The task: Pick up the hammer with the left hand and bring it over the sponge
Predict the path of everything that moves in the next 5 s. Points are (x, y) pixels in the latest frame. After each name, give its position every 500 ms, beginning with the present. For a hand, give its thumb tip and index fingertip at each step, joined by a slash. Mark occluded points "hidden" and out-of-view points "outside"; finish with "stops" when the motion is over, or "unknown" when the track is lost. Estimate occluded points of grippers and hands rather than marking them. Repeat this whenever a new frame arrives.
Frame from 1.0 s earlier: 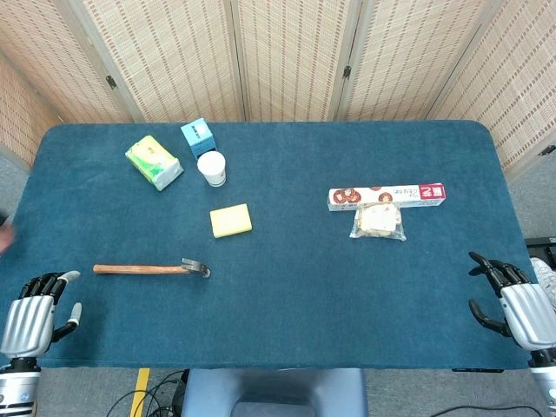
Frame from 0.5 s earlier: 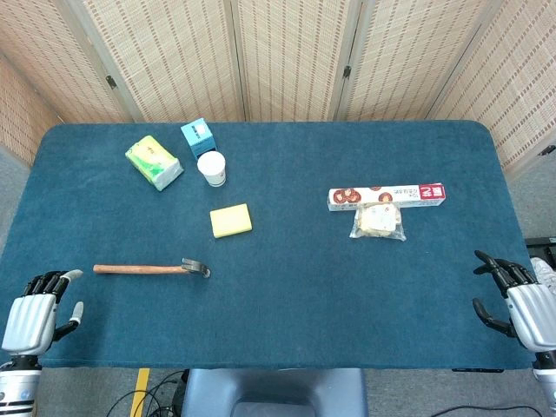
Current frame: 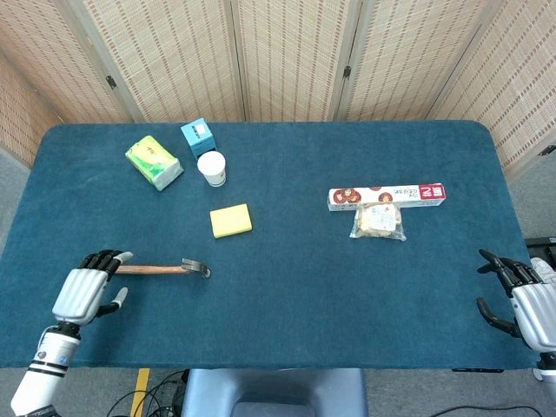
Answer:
wooden-handled claw hammer: (153, 269) (153, 269) (153, 269) (153, 269) (153, 269) (153, 270) (152, 271) (147, 267) (147, 251) (162, 233) (175, 223)
left robot hand: (125, 289)/(131, 255) (156, 283)/(167, 246) (165, 284)/(174, 255) (165, 281)/(174, 258) (166, 278)/(175, 261) (167, 276)/(175, 263) (166, 276)/(173, 265) (167, 270)/(171, 258) (169, 255)/(174, 242) (185, 238)/(189, 226) (197, 227)/(200, 215)

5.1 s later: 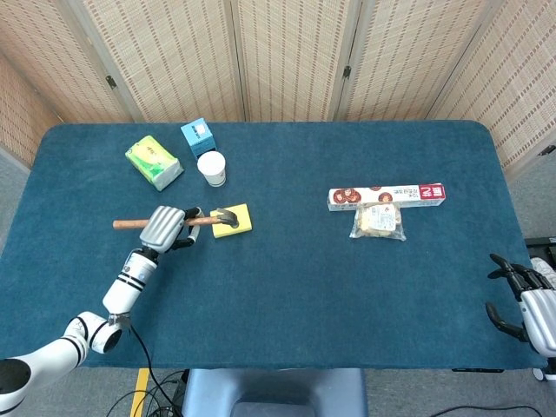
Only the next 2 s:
wooden-handled claw hammer: (176, 222) (170, 221) (167, 220) (168, 221) (160, 244)
left robot hand: (198, 226)/(202, 214) (192, 224)/(194, 213) (189, 222)/(191, 211) (189, 224)/(192, 214) (181, 248)/(185, 237)

